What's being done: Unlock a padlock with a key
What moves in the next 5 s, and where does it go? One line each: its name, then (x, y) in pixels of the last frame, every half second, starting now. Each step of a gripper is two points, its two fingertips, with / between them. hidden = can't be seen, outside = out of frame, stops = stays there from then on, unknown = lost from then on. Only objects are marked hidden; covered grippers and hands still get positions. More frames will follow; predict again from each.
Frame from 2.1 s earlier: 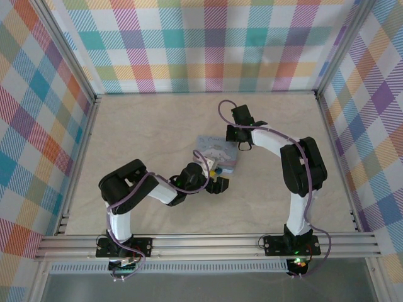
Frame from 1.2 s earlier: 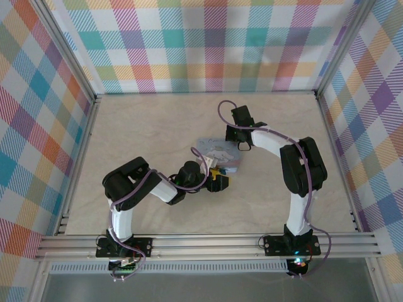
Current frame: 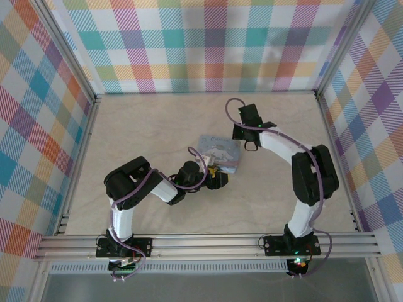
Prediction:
robot's left gripper: (220, 168)/(230, 172) (220, 168)/(229, 172) (221, 166)/(231, 171) (219, 168)/(225, 170) (217, 170)/(220, 171) (218, 171)/(219, 172) (217, 172)/(218, 172) (219, 168)/(220, 168) (221, 166)/(222, 166) (221, 165)/(222, 165) (223, 162)/(224, 162)
robot's right gripper: (242, 128)/(242, 128) (249, 149)/(249, 149) (244, 151)/(244, 151) (243, 152)/(243, 152) (243, 152)/(243, 153) (242, 153)/(243, 153) (235, 140)/(236, 140) (247, 136)/(247, 136) (252, 143)/(252, 143) (251, 144)/(252, 144) (250, 157)/(250, 157)

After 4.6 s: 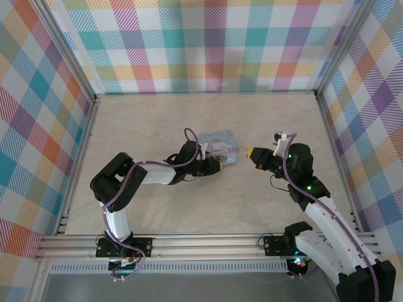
small blue padlock: (220, 164) (221, 163) (222, 162) (223, 160) (224, 159) (224, 159) (225, 157) stops
small silver key with ring: (247, 154) (245, 159) (243, 162) (240, 165) (237, 167) (232, 165) (230, 165) stops
robot's left gripper: (222, 164)/(223, 164) (223, 162)/(224, 162) (223, 161)/(224, 161) (225, 159)/(226, 159) (225, 158)/(226, 158) (225, 157)/(226, 157) (226, 156)/(227, 155) stops
robot's right gripper: (251, 147)/(252, 147) (250, 159)/(250, 159) (250, 157)/(250, 157) (247, 165)/(247, 165) (240, 164)/(240, 164) (236, 163)/(236, 163) (234, 163)/(234, 163) stops

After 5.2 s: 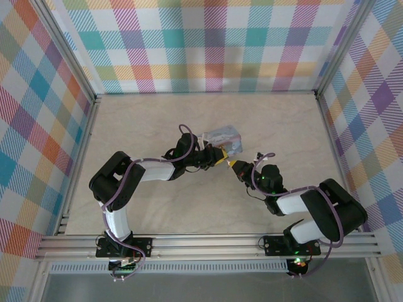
light blue cartoon tin box: (221, 143) (221, 142) (221, 142) (221, 142) (220, 141) (219, 139) (219, 139) (219, 138) (219, 138) (218, 137) (215, 135)
small blue padlock: (226, 155) (226, 154) (225, 154) (225, 154) (225, 153) (224, 151) (224, 150) (222, 149) (222, 148) (222, 147) (220, 145)
small silver key with ring: (229, 163) (229, 162) (229, 162) (229, 161) (228, 159) (227, 158) (227, 156) (226, 154) (225, 154) (224, 152) (222, 150)
robot's left gripper: (226, 153)/(227, 152) (227, 152)/(227, 152) (227, 153)/(227, 152) (227, 152)/(228, 152) (227, 151)/(227, 150) (225, 150)/(226, 149) (225, 147)/(226, 147) (224, 146)/(225, 146) stops
robot's right gripper: (232, 160)/(232, 160) (232, 160)/(232, 160) (232, 159)/(232, 160) (233, 158)/(233, 158) (232, 157)/(232, 157) (231, 155)/(231, 156) (231, 153)/(231, 154) (230, 152)/(230, 153) (229, 152)/(229, 152) (227, 148)/(227, 148) (225, 146)/(225, 147)

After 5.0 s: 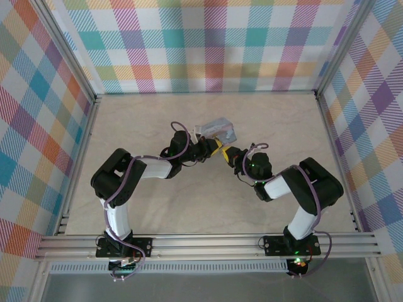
light blue cartoon tin box: (215, 135) (217, 137) (217, 144) (218, 149) stops
small blue padlock: (220, 145) (220, 147) (220, 158) (219, 165) (218, 165) stops
small silver key with ring: (222, 150) (223, 152) (221, 163) (220, 172) (220, 171) (219, 171) (219, 171) (218, 171) (218, 173) stops
robot's left gripper: (223, 144)/(223, 143) (223, 146)/(223, 145) (226, 158)/(226, 158) (221, 164)/(221, 163) (220, 162)/(221, 162) (221, 162)/(221, 162) (221, 162)/(222, 161) (220, 162)/(221, 161) (216, 166)/(219, 165) (208, 170)/(215, 167) (190, 154)/(202, 152)
robot's right gripper: (225, 146)/(225, 146) (225, 148)/(225, 149) (232, 159)/(234, 163) (236, 170)/(241, 171) (222, 175)/(229, 173) (217, 169)/(225, 166) (217, 167)/(223, 165) (220, 166)/(220, 166) (218, 170)/(218, 169) (217, 176)/(221, 174) (220, 169)/(232, 166)

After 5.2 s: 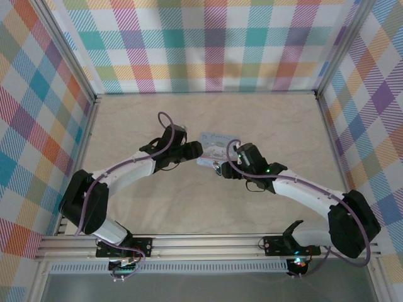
small blue padlock: (218, 169) (218, 169) (217, 169) (217, 168) (217, 168) (216, 167) (216, 167) (215, 167) (215, 167) (214, 167) (209, 167)
robot's right gripper: (226, 165)/(240, 163) (232, 152)/(246, 155) (223, 142)/(235, 144) (232, 155)/(242, 155) (221, 174)/(229, 172) (218, 171)/(226, 170) (223, 169)/(224, 169) (223, 169)/(223, 168) (223, 169)/(223, 169) (218, 171)/(225, 168) (215, 169)/(221, 166)

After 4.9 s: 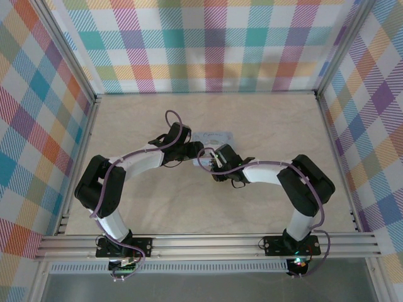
light blue cartoon tin box: (213, 149) (213, 147) (213, 147) (211, 145) (211, 145) (210, 143) stops
small blue padlock: (213, 167) (196, 169) (195, 169) (195, 169) (195, 169) (195, 169) hidden hidden (182, 186) stops
small silver key with ring: hidden (188, 171) (188, 171) (188, 171) (188, 171) (189, 173) (189, 184) (184, 191) stops
robot's left gripper: (190, 149)/(202, 148) (189, 149)/(200, 147) (182, 150)/(194, 148) (171, 161)/(183, 158) (165, 164)/(178, 161) (165, 164)/(177, 160) (162, 163)/(174, 160) (158, 162)/(172, 158) (152, 157)/(173, 153) (119, 146)/(143, 141) (120, 152)/(142, 149)
robot's right gripper: (215, 170)/(222, 166) (217, 165)/(217, 165) (216, 163)/(219, 162) (209, 160)/(214, 158) (202, 169)/(211, 165) (192, 164)/(201, 161) (176, 173)/(184, 170) (178, 178)/(187, 174) (203, 164)/(223, 157) (260, 143)/(284, 145) (273, 148)/(296, 150)

